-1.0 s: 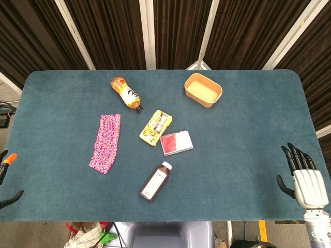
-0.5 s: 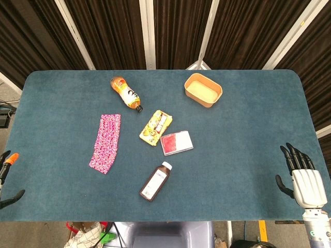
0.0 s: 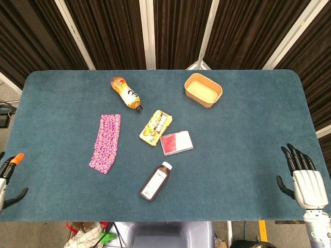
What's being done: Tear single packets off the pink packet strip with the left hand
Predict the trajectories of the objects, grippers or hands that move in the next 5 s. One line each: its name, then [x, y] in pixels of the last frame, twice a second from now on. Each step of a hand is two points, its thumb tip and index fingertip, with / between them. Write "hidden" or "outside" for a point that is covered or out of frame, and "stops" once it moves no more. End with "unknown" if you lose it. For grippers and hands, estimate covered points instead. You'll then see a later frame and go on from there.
pink patterned packet: [100, 164] [100, 164] [100, 164] [100, 164] [100, 164] [100, 164] [95, 169] [90, 175] [88, 178] stops
left robot hand: [27, 188]/[23, 154] [36, 177]/[44, 153] [56, 176]/[66, 157] [74, 172]/[84, 157] [85, 174]/[95, 160] [88, 176]/[100, 162] [83, 182]/[93, 168] [78, 188]/[87, 174] [79, 184]/[90, 168] [88, 175]/[98, 160] [90, 173]/[100, 159]

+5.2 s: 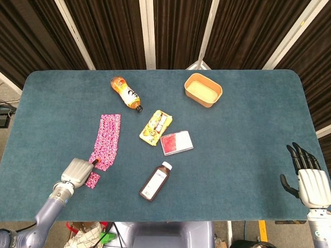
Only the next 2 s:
pink patterned packet: [100, 161] [86, 160] [78, 160] stops
left robot hand: [88, 174]/[99, 160] [76, 173]/[84, 159] [65, 171]/[73, 156] [53, 176]/[57, 154] [28, 192]/[24, 157]

